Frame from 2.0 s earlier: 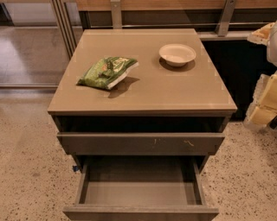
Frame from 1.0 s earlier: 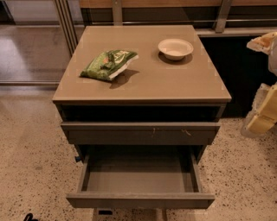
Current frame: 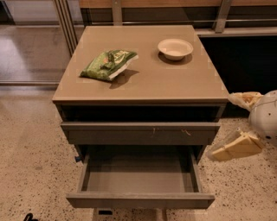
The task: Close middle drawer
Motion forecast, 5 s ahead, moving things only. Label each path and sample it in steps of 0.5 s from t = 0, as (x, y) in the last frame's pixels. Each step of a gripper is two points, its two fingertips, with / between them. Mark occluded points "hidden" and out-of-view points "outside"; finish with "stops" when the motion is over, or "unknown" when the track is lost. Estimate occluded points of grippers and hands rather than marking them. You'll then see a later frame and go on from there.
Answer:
robot gripper: (229, 97)/(209, 156) (219, 111)/(209, 137) (215, 122)/(214, 126) (214, 131)/(214, 136) (211, 154)/(211, 158) (206, 169)/(206, 173) (201, 180)/(200, 184) (197, 189)/(196, 192) (196, 197)/(195, 201) (196, 203)/(195, 206) (196, 206)/(195, 209)

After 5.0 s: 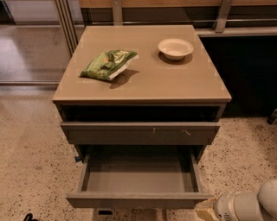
gray drawer: (140, 178) (140, 178) (140, 178) (140, 178) (140, 175) (140, 170) (140, 166) (140, 162) stops
robot gripper: (196, 206)/(195, 209) (190, 208)/(189, 211) (185, 211)/(184, 214) (180, 209)/(179, 212) (176, 200)/(175, 202) (173, 190)/(172, 192) (169, 182)/(168, 184) (167, 178)/(166, 180) (168, 176)/(167, 179) (169, 177)/(169, 180) (171, 178)/(171, 180)

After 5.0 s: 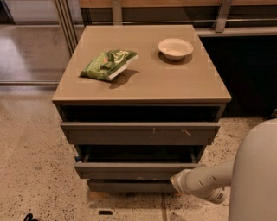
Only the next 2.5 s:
robot gripper: (171, 178)/(171, 180) (174, 172)/(173, 174) (174, 168)/(174, 170) (175, 167)/(175, 169) (177, 171)/(176, 174) (185, 181)/(185, 183)

